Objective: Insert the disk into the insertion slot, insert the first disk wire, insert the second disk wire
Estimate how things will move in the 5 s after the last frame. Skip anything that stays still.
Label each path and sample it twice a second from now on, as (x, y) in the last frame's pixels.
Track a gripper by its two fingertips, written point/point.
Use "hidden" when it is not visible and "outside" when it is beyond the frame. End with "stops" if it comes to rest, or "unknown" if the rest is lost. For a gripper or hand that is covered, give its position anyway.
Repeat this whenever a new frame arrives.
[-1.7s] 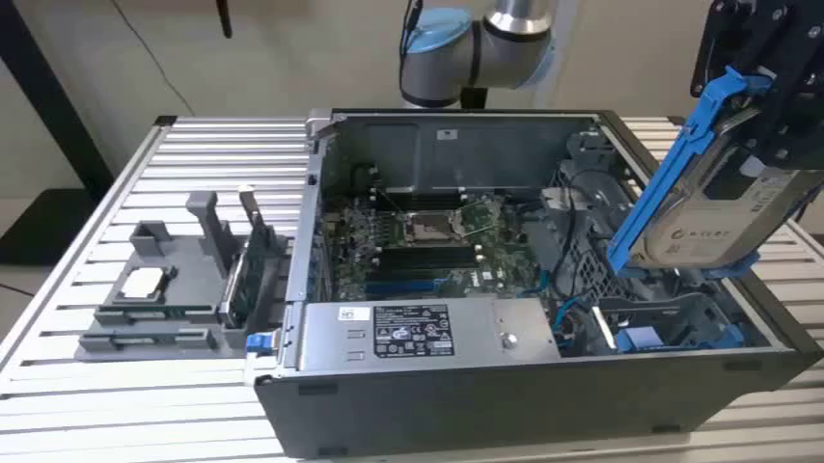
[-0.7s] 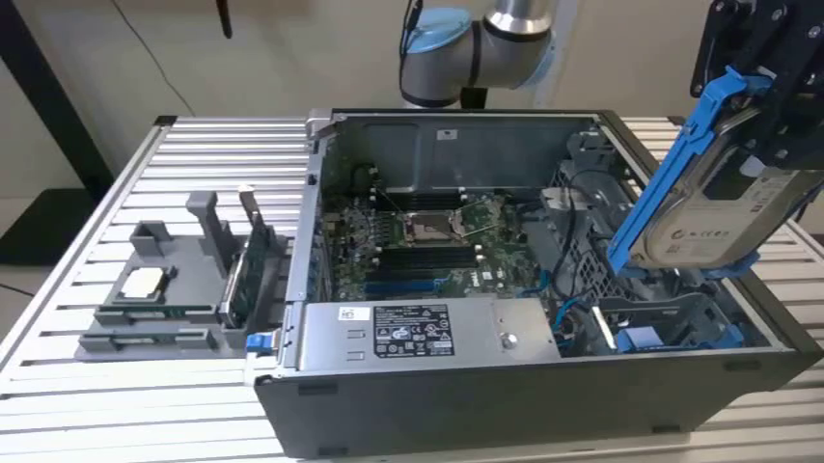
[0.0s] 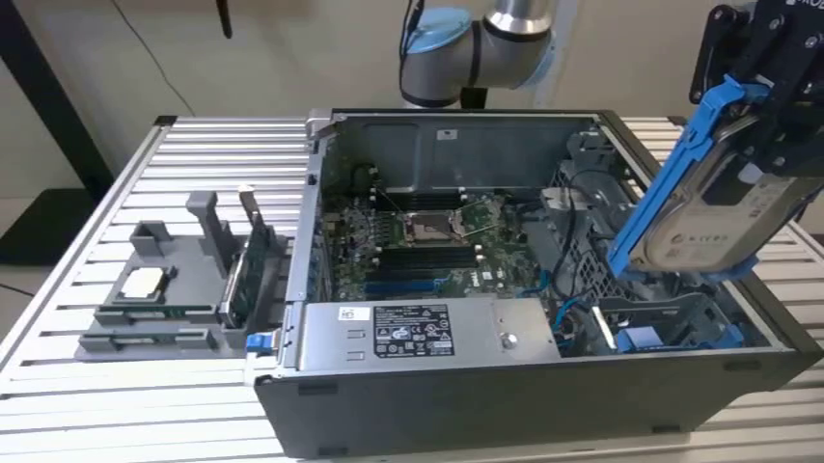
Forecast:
hard disk in blue caddy: (730, 188) (727, 204) (724, 216) (723, 224) (721, 231) (718, 240) (714, 247) (710, 252) (707, 256) (705, 260) (701, 266)
gripper: (696, 180)/(716, 201) (698, 189)/(718, 210) (693, 207)/(711, 228) (694, 213)/(712, 235) (693, 220)/(711, 241) (690, 228)/(707, 249) (686, 234)/(703, 255) (683, 239)/(699, 260) (681, 242)/(697, 263) (680, 246)/(696, 267) (677, 250)/(693, 271)

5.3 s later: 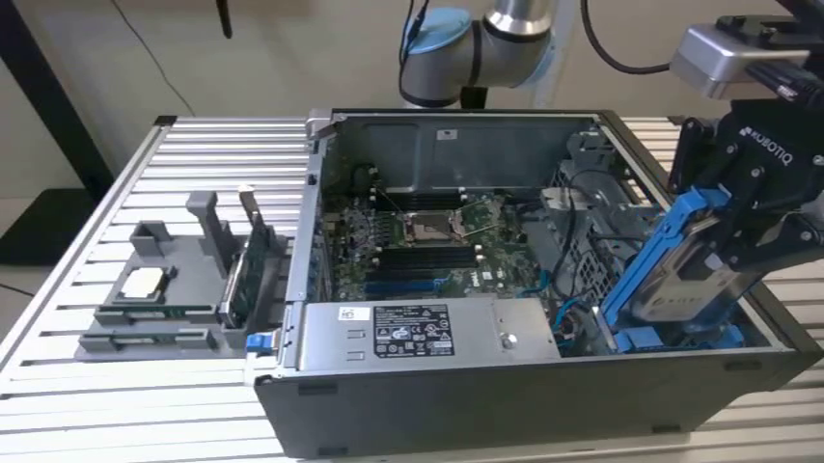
hard disk in blue caddy: (699, 269) (694, 275) (689, 282) (684, 289) (683, 289) (682, 289) (682, 289) (673, 300) (654, 327) stops
gripper: (675, 253)/(690, 274) (670, 259)/(685, 281) (665, 266)/(679, 287) (660, 273)/(674, 294) (659, 274)/(673, 296) (658, 273)/(671, 294) (658, 273)/(671, 294) (657, 272)/(671, 295) (656, 269)/(673, 297) (657, 265)/(676, 293) (662, 256)/(681, 285)

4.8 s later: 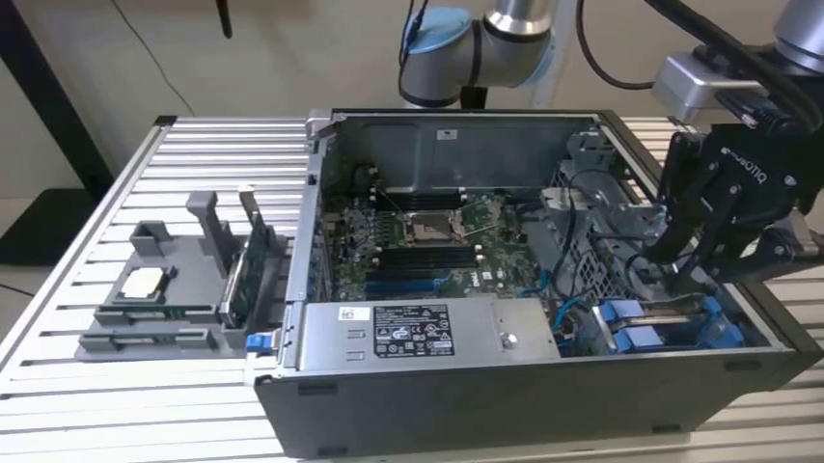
gripper: (660, 259)/(679, 288) (663, 251)/(681, 279) (659, 246)/(677, 273) (658, 242)/(677, 269) (656, 240)/(676, 267) (652, 236)/(673, 262) (649, 234)/(669, 259) (644, 234)/(664, 258) stops

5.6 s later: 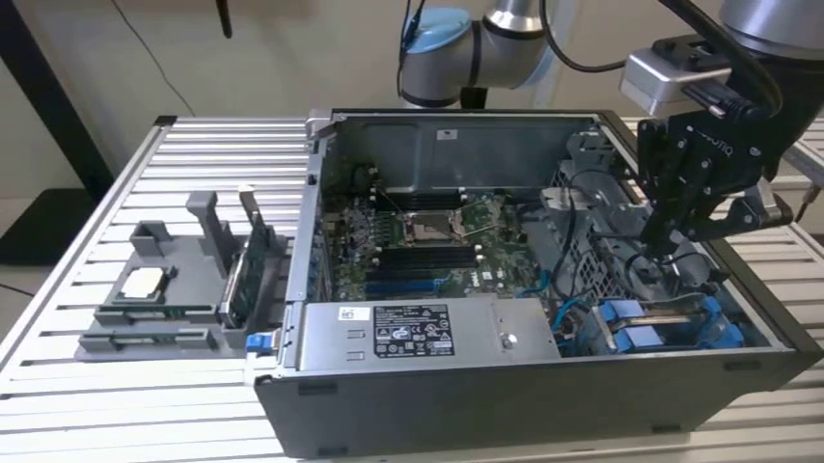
black disk wire: (622, 239) (622, 239) (622, 239) (622, 239) (623, 240) (626, 242) (629, 245) (632, 246) (633, 247) (637, 249) (641, 249)
gripper: (648, 238)/(662, 254) (651, 241)/(659, 251) (652, 242)/(658, 250) (651, 243)/(658, 251) (652, 245)/(658, 253) (656, 250)/(663, 258) (660, 255)/(667, 263) (662, 260)/(669, 268) (664, 264)/(670, 272) (669, 268)/(675, 276) (676, 271)/(682, 280)

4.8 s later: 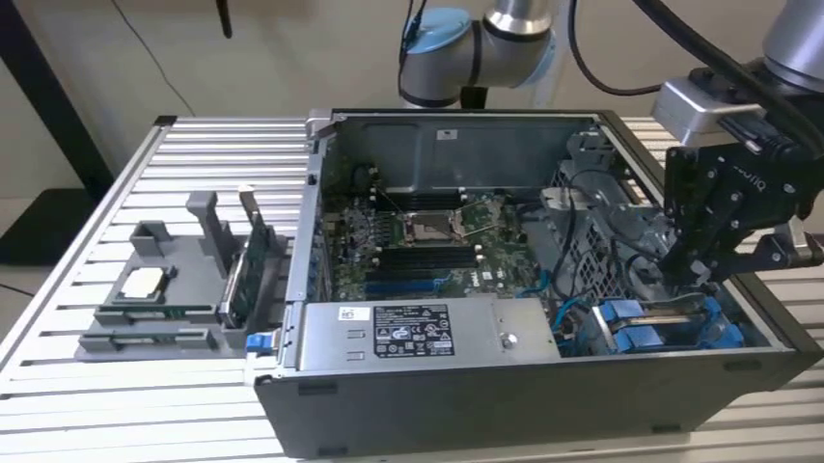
gripper: (672, 270)/(679, 278) (680, 273)/(687, 281) (687, 274)/(693, 282) (688, 271)/(694, 279) (689, 271)/(695, 279) (689, 272)/(695, 281) (688, 273)/(694, 281) (685, 277)/(692, 285) (683, 280)/(689, 289) stops

